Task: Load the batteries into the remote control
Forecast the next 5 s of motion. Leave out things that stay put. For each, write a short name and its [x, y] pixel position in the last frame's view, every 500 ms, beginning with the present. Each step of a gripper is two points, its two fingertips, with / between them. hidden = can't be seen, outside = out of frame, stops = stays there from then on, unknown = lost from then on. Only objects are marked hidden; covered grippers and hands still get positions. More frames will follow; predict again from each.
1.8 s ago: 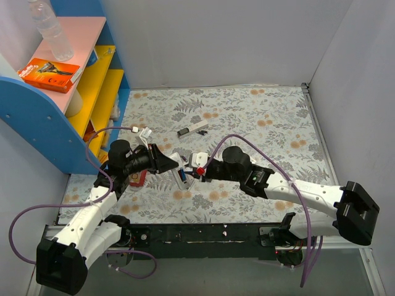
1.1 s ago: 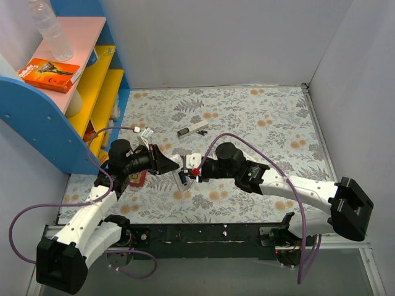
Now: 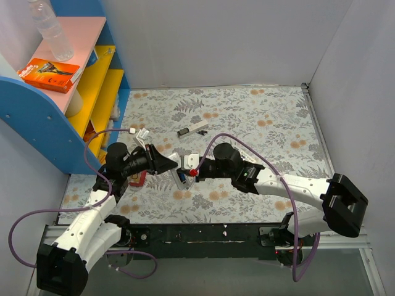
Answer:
white remote control: [179, 171] [180, 170] [178, 168] [175, 167] [165, 163] [159, 162] stops
blue battery: [181, 176] [183, 175] [180, 172] [177, 171] [169, 167] [163, 166] stops
blue battery: hidden hidden [193, 165] [193, 165] [193, 165] [193, 165] hidden hidden hidden hidden [219, 180]
robot's left gripper: [176, 163]/[178, 163] [176, 161]/[178, 161] [176, 160]/[177, 161] [172, 162]/[175, 162] [161, 155]/[164, 155] [156, 154]/[160, 155] stops
robot's right gripper: [177, 171]/[177, 171] [179, 168]/[179, 168] [180, 178]/[180, 178] [185, 183]/[185, 178] [190, 170]/[199, 156] [194, 165]/[201, 152] [194, 169]/[196, 159] [194, 167]/[194, 165] [208, 173]/[209, 173] [216, 182]/[219, 178] [215, 181]/[218, 177]

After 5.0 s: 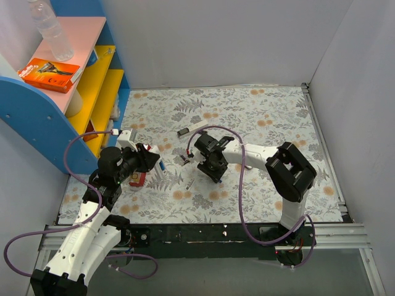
white remote control: [158, 162] [158, 162] [166, 165] [171, 167] stops
blue battery: [162, 166] [162, 166] [170, 169] [175, 172] stops
robot's left gripper: [155, 154]/[158, 155] [155, 154]/[158, 155] [164, 157]/[167, 158] [169, 159]/[172, 161] stops
robot's right gripper: [215, 181]/[218, 177] [216, 180]/[219, 175] [213, 179]/[225, 165] [220, 183]/[233, 174] [219, 187]/[231, 178] [220, 182]/[232, 174] [221, 175]/[233, 166] [210, 167]/[222, 158] [204, 159]/[214, 152] [201, 161]/[209, 154] [203, 166]/[210, 161]

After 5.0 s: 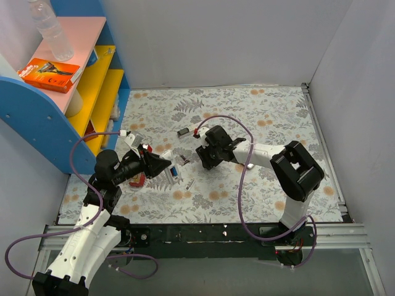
robot's left gripper: [168, 159]/[170, 161] [168, 159]/[170, 161] [166, 158]/[169, 159] [166, 157]/[169, 159] [166, 160]/[169, 161] [170, 167]/[172, 168] [170, 161]/[172, 162] stops
robot's right gripper: [203, 166]/[210, 161] [210, 170]/[217, 165] [216, 163]/[220, 162] [214, 163]/[219, 161] [216, 161]/[218, 160] [219, 165]/[220, 165] [197, 177]/[197, 176] [189, 176]/[190, 175] [186, 178]/[187, 178] [183, 176]/[184, 175] [182, 176]/[183, 174]

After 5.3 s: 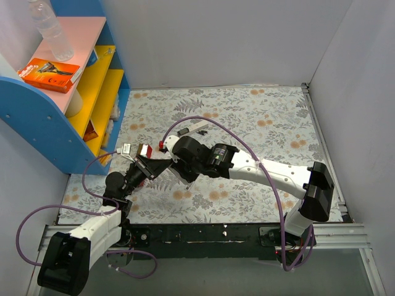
white remote control: [178, 168] [178, 168] [180, 168] [179, 168] [179, 168] [178, 169] [178, 170] [177, 172] [177, 174] [171, 170] [161, 163]
blue battery: hidden hidden [184, 170] [183, 171] [183, 171] [183, 172] [182, 173] [181, 174] [181, 175] [175, 171] [166, 166]
blue battery: hidden hidden [182, 171] [182, 172] [182, 173] [182, 173] [180, 174] [179, 174] [179, 176] [174, 173] [165, 167]
robot's left gripper: [171, 160]/[171, 159] [171, 160]/[171, 159] [171, 159]/[171, 158] [171, 160]/[171, 159] [171, 160]/[171, 159] [171, 160]/[171, 160] [171, 161]/[171, 161] [171, 163]/[171, 162] [171, 165]/[171, 164] [163, 162]/[164, 161] [152, 154]/[155, 153]
robot's right gripper: [181, 177]/[184, 173] [177, 176]/[183, 168] [189, 169]/[192, 162] [189, 178]/[189, 173] [187, 179]/[187, 177] [186, 179]/[186, 178] [183, 178]/[183, 178] [179, 177]/[179, 177] [180, 177]/[181, 171] [197, 175]/[207, 160] [188, 186]/[199, 174]

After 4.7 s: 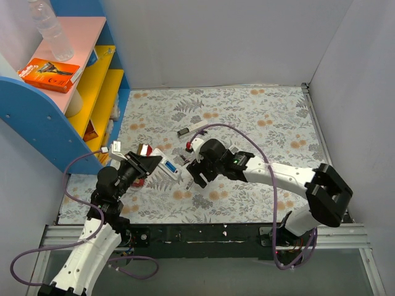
white remote control: [165, 164] [158, 163] [156, 163] [156, 163] [156, 163] [156, 163] [156, 163] [156, 163] [156, 163] [158, 165] [163, 168]
blue battery: [171, 166] [163, 166] [161, 166] [161, 166] [161, 166] [161, 166] [161, 166] [161, 166] [161, 166] [164, 168] [169, 170]
blue battery: [170, 167] [162, 167] [160, 167] [160, 167] [160, 167] [160, 167] [160, 167] [160, 167] [160, 167] [163, 169] [168, 171]
white battery cover: [190, 184] [190, 184] [190, 184] hidden [193, 184] [196, 189] [197, 191] [197, 191] hidden hidden hidden
robot's left gripper: [159, 157]/[161, 156] [150, 155]/[153, 155] [149, 157]/[152, 156] [150, 157]/[153, 157] [150, 157]/[153, 156] [150, 157]/[153, 157] [150, 157]/[153, 157] [150, 157]/[153, 157] [150, 157]/[153, 157] [152, 158]/[155, 157] [158, 161]/[161, 161]
robot's right gripper: [195, 181]/[206, 168] [184, 184]/[195, 172] [187, 182]/[199, 171] [188, 179]/[198, 169] [193, 175]/[203, 166] [202, 182]/[212, 174] [206, 188]/[214, 178] [202, 193]/[207, 181] [201, 196]/[205, 186] [199, 193]/[201, 187] [205, 187]/[207, 182]

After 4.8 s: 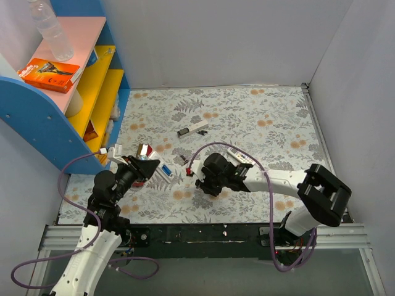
white remote control: [161, 167] [166, 169] [171, 170] [174, 171] [173, 169] [172, 168] stops
blue battery: [167, 170] [172, 171] [176, 172] [179, 173] hidden hidden hidden hidden hidden hidden hidden
blue battery: [166, 171] [170, 172] [175, 173] [178, 174] hidden hidden hidden hidden hidden hidden hidden
robot's left gripper: [155, 160]/[158, 160] [163, 165]/[165, 165] [166, 164]/[168, 163] [167, 162]/[168, 161] [166, 161]/[167, 160] [166, 160]/[167, 160] [165, 158]/[166, 158] stops
robot's right gripper: [204, 192]/[206, 187] [203, 177]/[205, 172] [188, 171]/[191, 166] [182, 175]/[185, 170] [181, 174]/[184, 169] [180, 174]/[184, 169] [178, 173]/[181, 168] [178, 172]/[181, 168] [177, 172]/[181, 167] [175, 173]/[181, 164] [174, 170]/[186, 156]

